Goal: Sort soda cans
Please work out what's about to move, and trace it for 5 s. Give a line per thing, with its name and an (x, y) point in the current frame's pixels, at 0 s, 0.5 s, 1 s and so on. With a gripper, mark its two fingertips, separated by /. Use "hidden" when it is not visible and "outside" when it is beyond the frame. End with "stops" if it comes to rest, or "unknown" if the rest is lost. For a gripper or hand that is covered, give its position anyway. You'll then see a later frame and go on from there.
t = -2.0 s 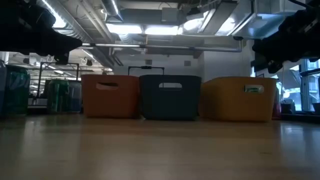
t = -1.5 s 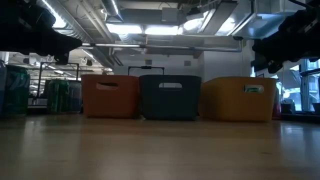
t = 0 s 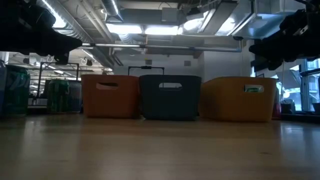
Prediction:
robot's left gripper: (80, 44)/(80, 44) (81, 28)/(81, 28) (83, 30)/(83, 29) (87, 33)/(87, 32) (95, 19)/(95, 18) (101, 22)/(102, 22) (99, 41)/(99, 41) (92, 50)/(97, 51) (84, 59)/(94, 60) (81, 72)/(91, 74) (82, 77)/(87, 80)
robot's right gripper: (249, 51)/(249, 51) (250, 47)/(249, 48) (246, 46)/(246, 47) (246, 39)/(246, 39) (246, 36)/(246, 37) (247, 39)/(247, 39) (246, 43)/(246, 43) (246, 43)/(246, 44) (246, 45)/(246, 46) stops

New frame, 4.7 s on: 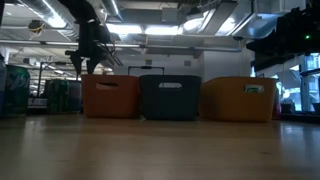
robot's left gripper: (80, 74)/(89, 77) (79, 76)/(82, 79) (78, 78)/(79, 82) (75, 83)/(75, 87) (77, 86)/(77, 89) (79, 86)/(78, 88) (81, 86)/(80, 88) (80, 84)/(80, 87) (85, 74)/(86, 78) (84, 74)/(85, 78) (86, 75)/(89, 80)

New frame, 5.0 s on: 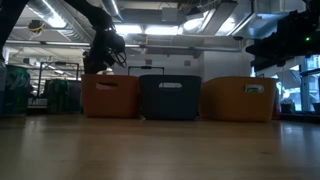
robot's left gripper: (86, 75)/(89, 80) (83, 74)/(87, 80) (75, 82)/(80, 87) (72, 86)/(74, 90) (78, 85)/(81, 88) (80, 84)/(83, 87) (75, 80)/(79, 83) (74, 85)/(78, 88) (76, 88)/(79, 90) (78, 89)/(81, 90) (75, 88)/(78, 90)

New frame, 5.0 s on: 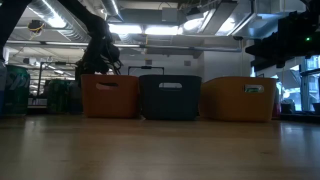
silver and blue soda can: (77, 97) (77, 97) (77, 97) (79, 95) (81, 92) (95, 83) (111, 73) (124, 75) hidden hidden hidden
robot's left gripper: (75, 88)/(78, 90) (76, 88)/(79, 92) (76, 90)/(81, 94) (72, 94)/(78, 96) (76, 90)/(80, 92) (84, 71)/(88, 73) (105, 60)/(109, 62) (120, 72)/(124, 73) (124, 85)/(128, 87) (126, 92)/(131, 94) (128, 91)/(134, 94)

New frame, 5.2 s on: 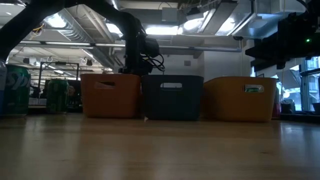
robot's left gripper: (128, 91)/(134, 94) (124, 90)/(128, 93) (124, 90)/(129, 93) (115, 67)/(120, 67) (99, 43)/(107, 41) (80, 39)/(89, 34) (39, 35)/(48, 24) outside/(3, 43) outside outside outside
robot's right gripper: (245, 53)/(245, 53) (245, 53)/(245, 53) (245, 53)/(245, 53) (245, 54)/(245, 54) (245, 54)/(245, 54) (245, 53)/(245, 54) (246, 62)/(246, 62) stops

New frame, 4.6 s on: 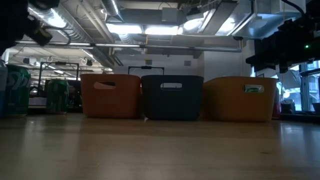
silver and blue soda can: (1, 91) (4, 84) (7, 78) (44, 53) (89, 49) (105, 70) (107, 89) (108, 95) hidden hidden hidden
robot's left gripper: outside outside outside (36, 46)/(39, 38) (89, 37)/(95, 32) (105, 70)/(109, 71) (104, 86)/(108, 88) (109, 89)/(114, 92) (119, 89)/(123, 92) (119, 89)/(124, 92) (116, 85)/(122, 89)

